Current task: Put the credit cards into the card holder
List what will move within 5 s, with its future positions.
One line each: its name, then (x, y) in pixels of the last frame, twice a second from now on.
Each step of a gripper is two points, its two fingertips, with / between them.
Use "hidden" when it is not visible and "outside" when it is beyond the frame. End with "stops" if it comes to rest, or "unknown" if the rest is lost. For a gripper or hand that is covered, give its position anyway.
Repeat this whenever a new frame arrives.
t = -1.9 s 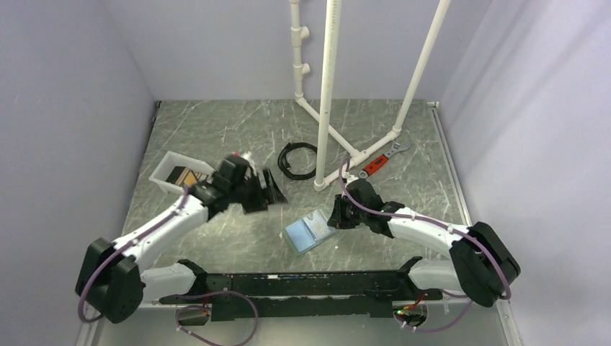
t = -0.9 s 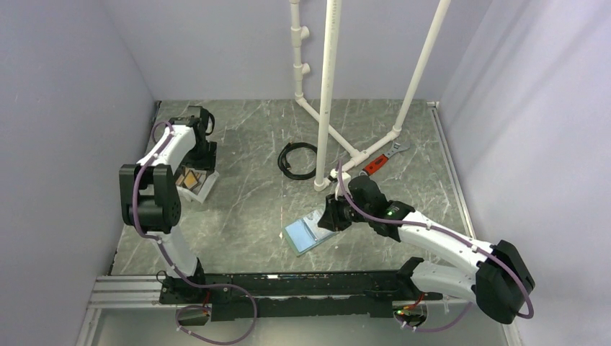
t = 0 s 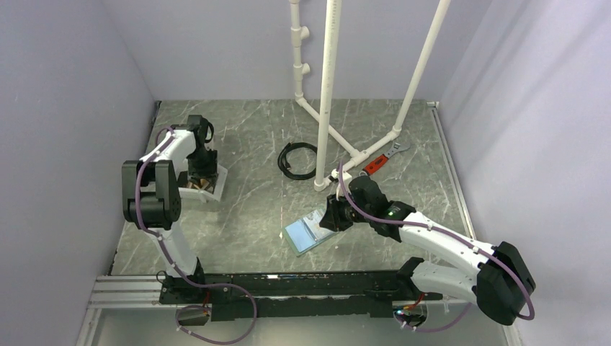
white plastic bin: (198, 182) (206, 184) (210, 184) (217, 184) stops
gold credit card: (200, 183) (210, 183) (214, 184) (219, 184) (222, 184) (222, 184) (223, 183) (223, 181) (214, 179) (215, 168) (241, 162)
black credit card: hidden hidden hidden hidden hidden hidden (236, 182) (236, 180) (256, 183) (262, 184) (262, 184)
black card with pale markings: (197, 182) (203, 185) (206, 186) (214, 186) (219, 185) stops
robot's left gripper: (202, 187)/(214, 186) (203, 183)/(225, 181) (201, 192)/(226, 187) (217, 191)/(229, 192) (228, 192)/(231, 193) (229, 187)/(231, 187) (226, 176)/(227, 176) (223, 175)/(223, 175) (210, 173)/(210, 173) (211, 167)/(211, 167) (236, 161)/(236, 161)
robot's right gripper: (320, 223)/(323, 222) (322, 223)/(324, 221) (321, 224)/(323, 222) (317, 220)/(320, 219) (313, 221)/(316, 219) (312, 221)/(314, 220) (311, 222)/(314, 221) (310, 222)/(312, 221) (308, 224)/(310, 222) (307, 223)/(309, 221) (311, 212)/(318, 209)

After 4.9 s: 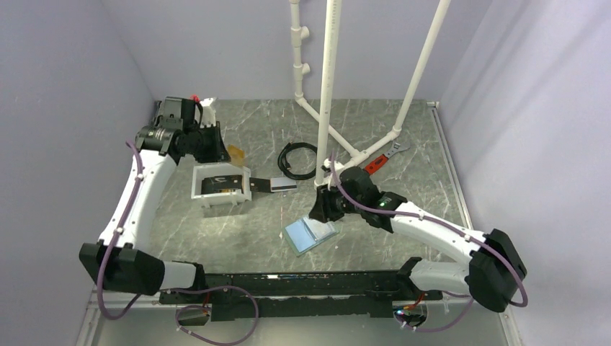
gold credit card: (235, 156) (297, 213) (311, 228) (313, 213) (311, 210) (304, 227) (303, 237) (306, 237) (307, 236) (307, 232) (308, 229)
robot's left gripper: (230, 159)/(230, 159) (284, 210)/(284, 210) (298, 224)/(298, 224) (300, 221)/(309, 218) (313, 213)/(314, 212) (301, 229)/(301, 229) (303, 239)/(303, 239) (304, 237)/(304, 237) (307, 236)/(307, 236) (305, 232)/(305, 232) (307, 230)/(307, 230)
robot's right gripper: (310, 215)/(316, 212) (311, 220)/(321, 213) (314, 233)/(314, 233) (316, 218)/(316, 218) (316, 216)/(316, 216) (320, 221)/(321, 221) (324, 224)/(324, 224) stops

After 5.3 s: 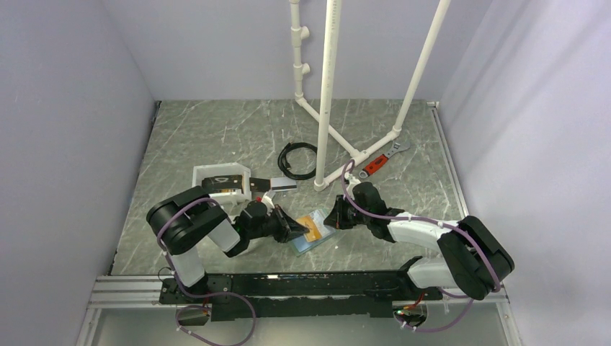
robot's left gripper: (308, 230)/(308, 230) (312, 229)/(312, 229) (313, 228)/(313, 228) (311, 229)/(316, 224) (304, 234)/(310, 230) (309, 231)/(313, 229) (277, 223)/(296, 217) (255, 184)/(273, 198) (257, 173)/(270, 192) stops

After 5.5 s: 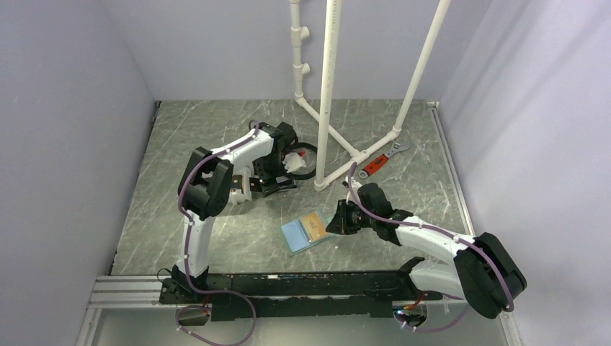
black credit card: (262, 184) (262, 184) (262, 184) (262, 186) (268, 191) hidden hidden hidden hidden hidden (305, 230)
silver card with magnetic stripe: (283, 184) (283, 184) (284, 184) (285, 184) hidden hidden hidden (294, 191) stops
robot's left gripper: (258, 176)/(265, 197) (256, 177)/(264, 197) (255, 179)/(262, 197) (257, 185)/(260, 198) (265, 188)/(269, 202) (262, 206)/(270, 220) (299, 213)/(310, 227) (300, 214)/(311, 226) (302, 215)/(316, 228) (301, 226)/(309, 236) (304, 226)/(304, 226)
robot's right gripper: (326, 229)/(327, 229) (327, 229)/(328, 229) (326, 229)/(327, 229) (326, 229)/(327, 229) (327, 229)/(328, 229) (327, 226)/(330, 226) (314, 207)/(320, 210) (316, 206)/(321, 209) (314, 218)/(314, 218) (311, 229)/(311, 229) (310, 229)/(313, 225)

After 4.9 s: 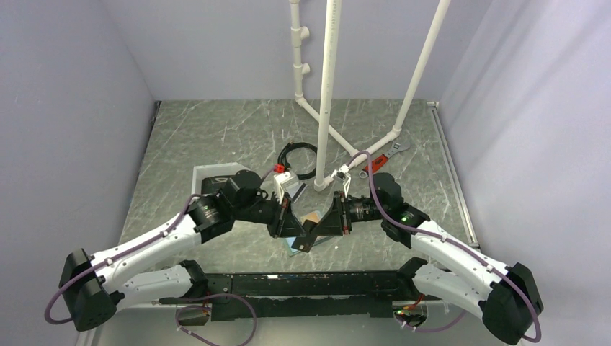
black credit card: (305, 236) (304, 212) (303, 202) (309, 211) (312, 226) (312, 230) (309, 230) stops
robot's left gripper: (306, 232)/(306, 232) (302, 208)/(302, 208) (301, 197)/(301, 197) (270, 215)/(287, 208) (269, 239)/(288, 231) (274, 238)/(287, 232) (275, 237)/(286, 232) (277, 237)/(287, 232) (278, 237)/(290, 230) (276, 239)/(281, 236) (281, 238)/(284, 236)
robot's right gripper: (312, 232)/(313, 230) (308, 217)/(311, 215) (308, 207)/(309, 207) (319, 215)/(319, 215) (320, 233)/(320, 233) (319, 236)/(319, 236) (315, 235)/(315, 235) (311, 234)/(311, 234) stops

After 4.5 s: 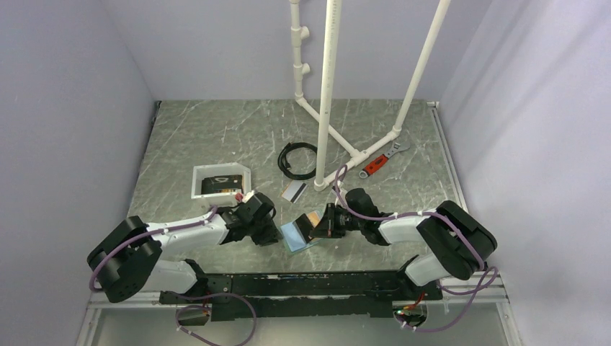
light blue card holder: (306, 232) (308, 231) (313, 230) (313, 230) (314, 230) stops
gold credit card: (313, 226) (316, 221) (317, 217) (318, 217) (318, 217) (318, 216) (323, 222) (329, 227) stops
black credit card: (305, 228) (308, 227) (314, 226) (315, 226) (316, 226) (315, 227) (316, 228) (318, 230) (317, 230) (316, 231) (312, 234)
robot's left gripper: (276, 239)/(281, 236) (281, 238)/(284, 236) (281, 239)/(287, 235) (282, 248)/(290, 245) (296, 248)/(300, 246) (297, 246)/(300, 243) (291, 235)/(295, 232) stops
robot's right gripper: (310, 234)/(311, 234) (308, 234)/(315, 234) (316, 234)/(328, 233) (322, 224)/(333, 223) (320, 221)/(328, 219) (314, 222)/(318, 221) (309, 232)/(314, 230) (310, 225)/(319, 222) (302, 229)/(311, 226) (306, 231)/(320, 227) (299, 235)/(313, 230)

